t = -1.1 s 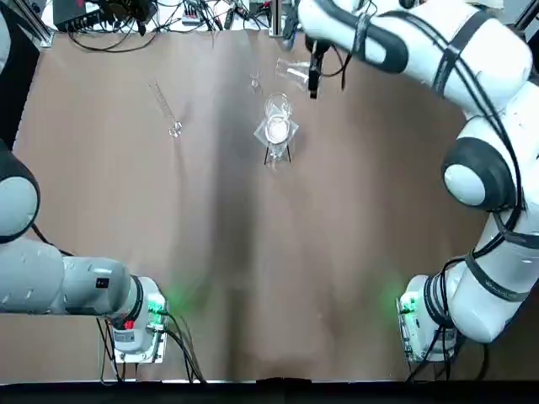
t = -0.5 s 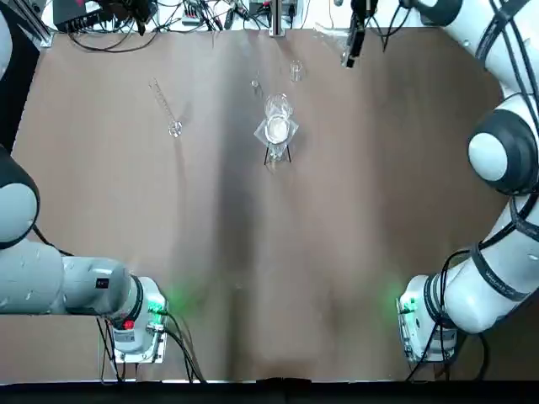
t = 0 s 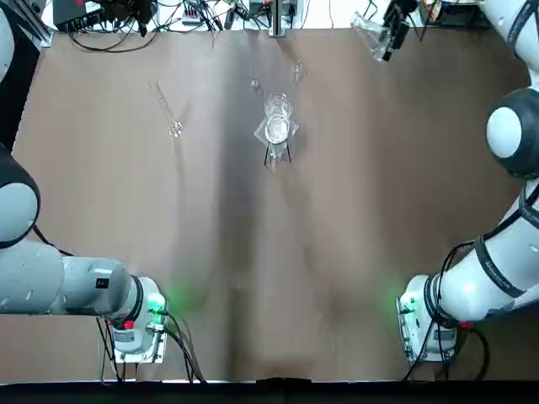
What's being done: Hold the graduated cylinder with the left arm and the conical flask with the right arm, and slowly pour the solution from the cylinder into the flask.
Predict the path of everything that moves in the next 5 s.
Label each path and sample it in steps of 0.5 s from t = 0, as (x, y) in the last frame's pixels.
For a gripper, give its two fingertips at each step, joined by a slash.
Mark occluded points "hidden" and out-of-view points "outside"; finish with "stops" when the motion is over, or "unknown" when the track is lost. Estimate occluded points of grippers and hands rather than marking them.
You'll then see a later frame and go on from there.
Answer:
clear glass conical flask: (371, 36) (408, 39) (423, 64) (430, 87) (426, 107) (422, 127) (418, 134) (418, 133) (418, 133) (422, 136) (423, 137)
right gripper: (385, 59)/(376, 44) (417, 64)/(408, 41) (428, 85)/(418, 61) (432, 107)/(423, 84) (427, 127)/(418, 104) (422, 146)/(413, 124) (417, 152)/(409, 130) (415, 152)/(408, 130) (417, 151)/(409, 130) (420, 153)/(413, 130) (422, 153)/(415, 129)
left gripper: (143, 35)/(114, 24) (147, 34)/(117, 24) (153, 34)/(122, 24) stops

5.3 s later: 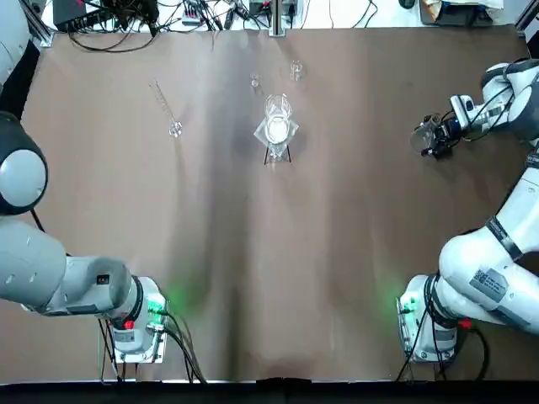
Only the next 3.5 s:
right gripper: (422, 153)/(415, 129) (444, 136)/(438, 113) (467, 119)/(461, 97) (473, 76)/(470, 60) (457, 53)/(454, 37) (442, 31)/(438, 17) (436, 24)/(434, 9) (443, 33)/(440, 17)

